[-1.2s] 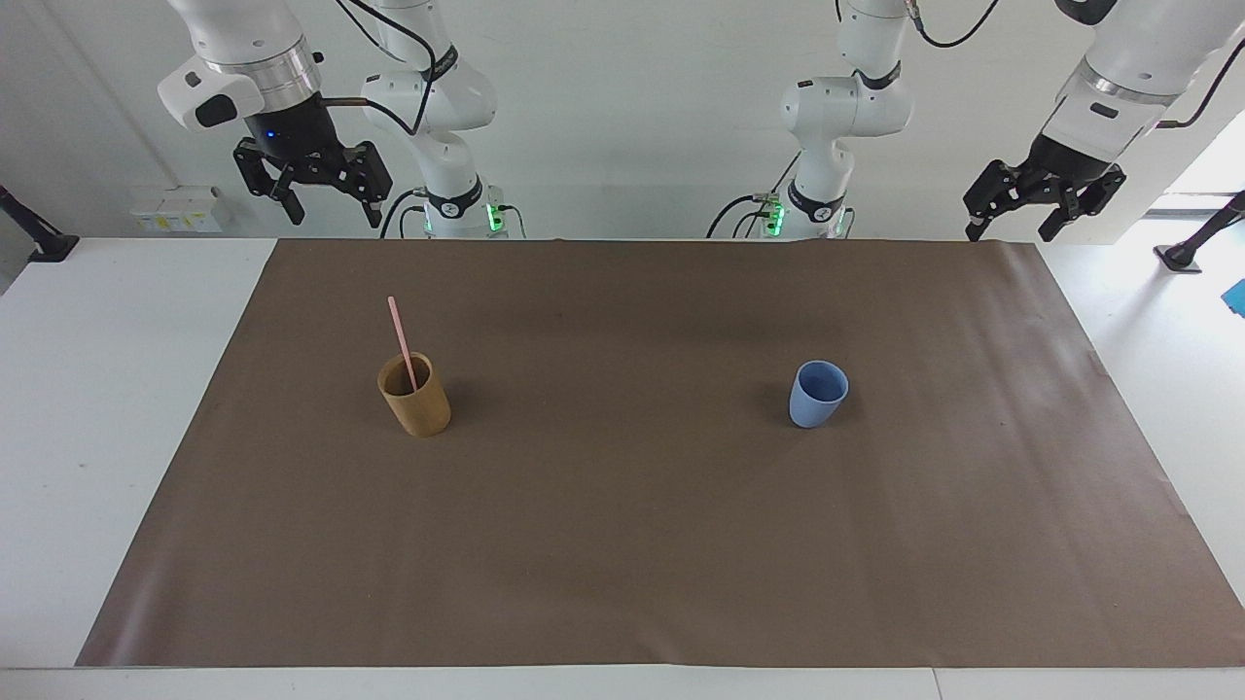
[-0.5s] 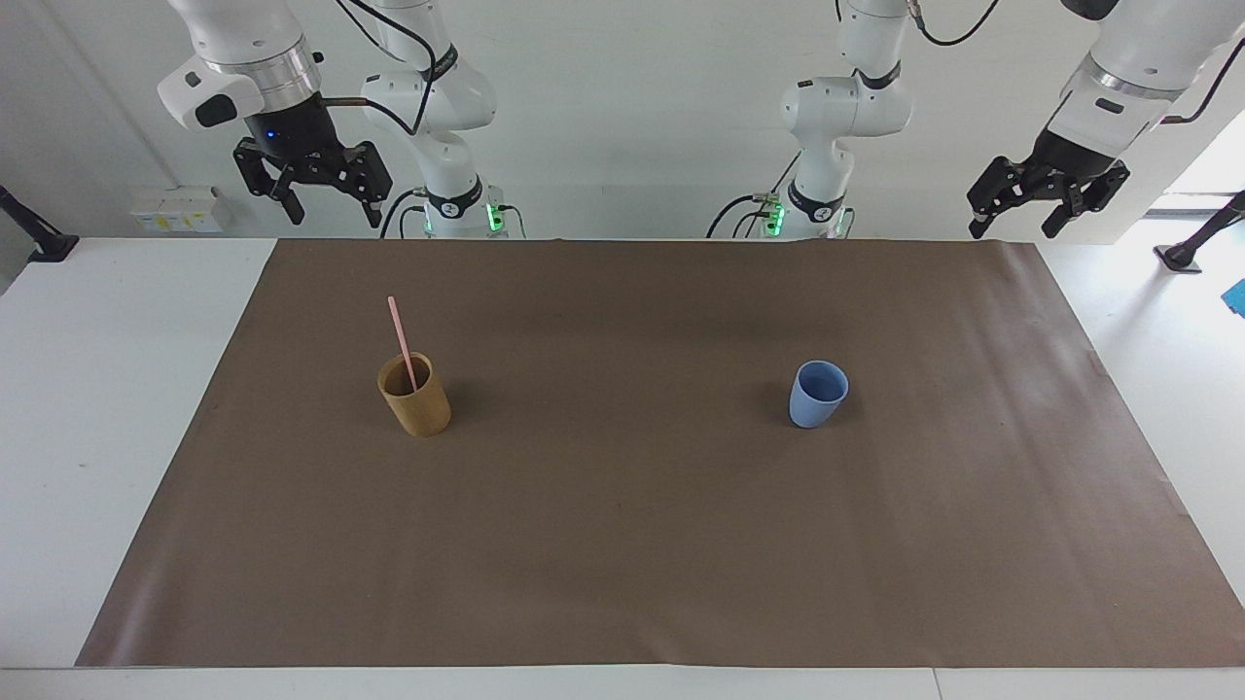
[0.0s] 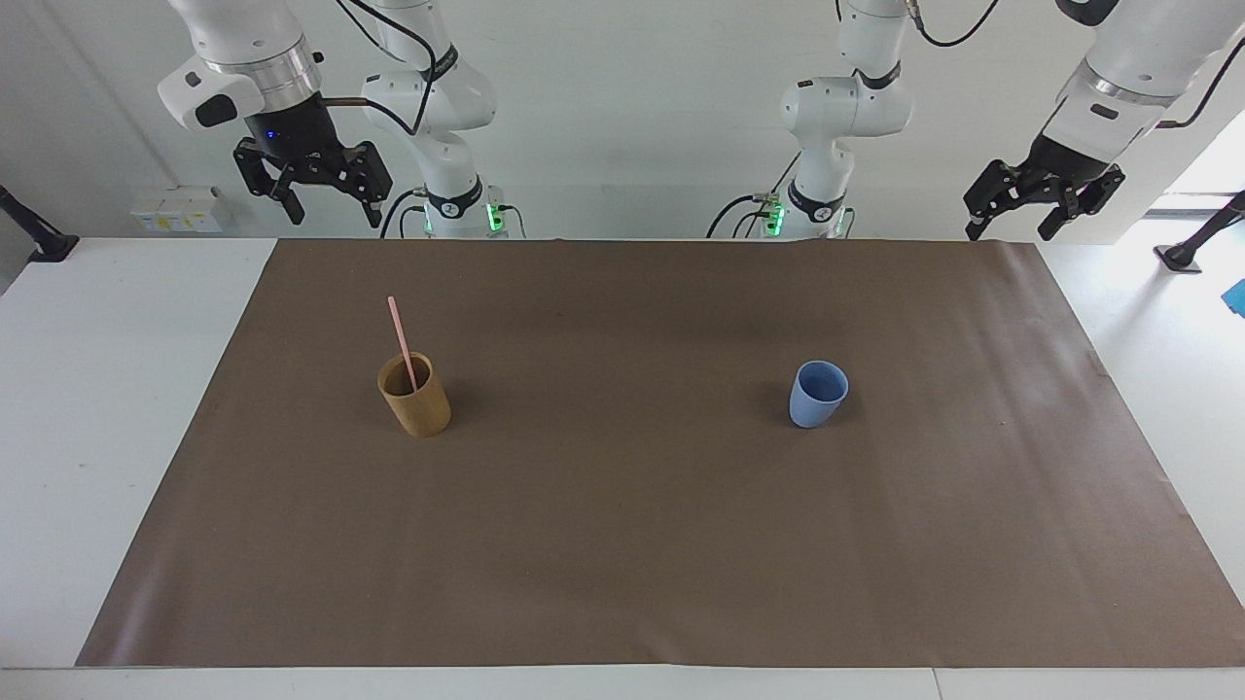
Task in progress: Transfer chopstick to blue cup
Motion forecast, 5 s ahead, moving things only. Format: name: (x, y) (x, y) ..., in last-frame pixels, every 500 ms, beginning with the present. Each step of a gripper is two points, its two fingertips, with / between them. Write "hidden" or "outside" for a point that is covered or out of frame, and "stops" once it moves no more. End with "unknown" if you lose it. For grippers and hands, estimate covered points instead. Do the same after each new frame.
blue cup: (817, 393) (817, 393) (817, 393) (817, 393) (819, 395) (810, 395) (727, 377) (650, 376) (629, 379) stops
robot's left gripper: (975, 236)/(1043, 235) (904, 317)/(964, 314) (841, 364)/(893, 357) (829, 393)/(878, 385) (835, 401)/(852, 400) (848, 400)/(851, 400) (740, 376)/(743, 377) (667, 385)/(670, 386) (648, 383)/(651, 384) (635, 383)/(659, 386) (654, 362)/(711, 364)

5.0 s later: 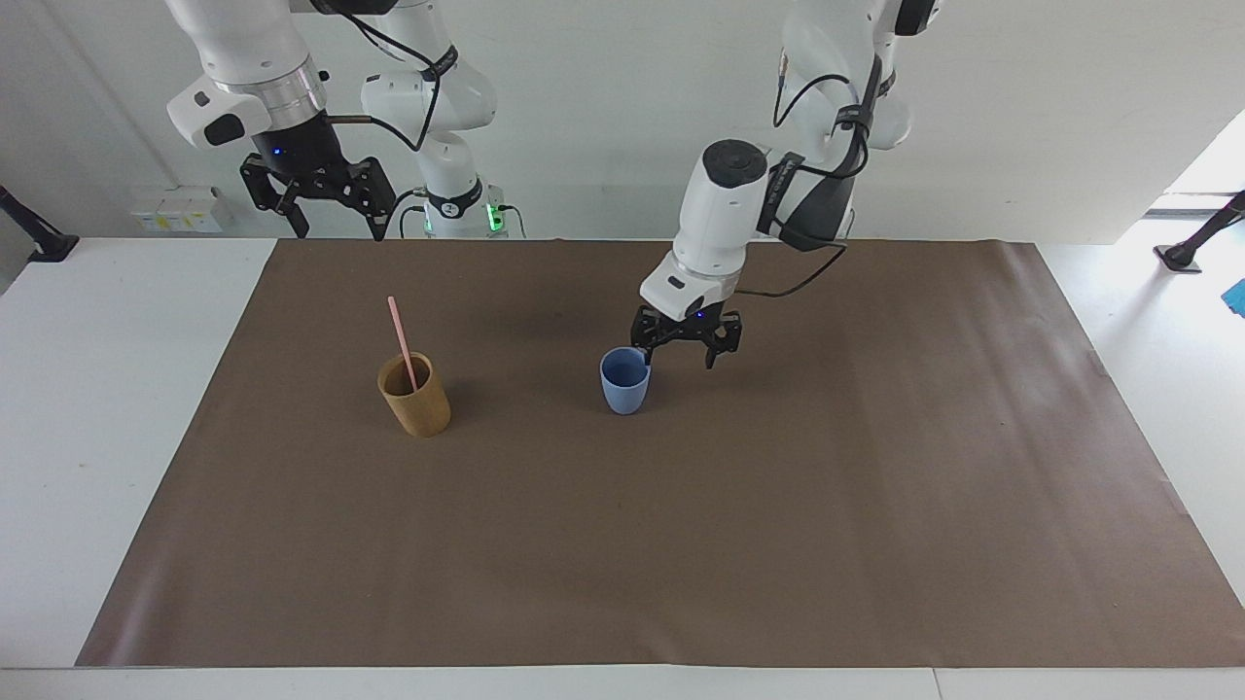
pink chopstick: (407, 358) (407, 358) (407, 358) (405, 357) (407, 312) (517, 299) (619, 304) (633, 335) (626, 350) (637, 348) (638, 348)
robot's left gripper: (650, 363)/(706, 366) (797, 336)/(857, 334) (898, 303)/(959, 307) (954, 229)/(1021, 235) (951, 219)/(1019, 223) stops
robot's right gripper: (307, 234)/(379, 237) (350, 303)/(409, 302) (384, 329)/(411, 326) (394, 322)/(399, 321) (390, 260)/(396, 260) (512, 241)/(517, 242) (621, 257)/(625, 259) (633, 292)/(637, 294) (626, 315)/(631, 318) (591, 318)/(631, 335) (453, 318)/(516, 322)

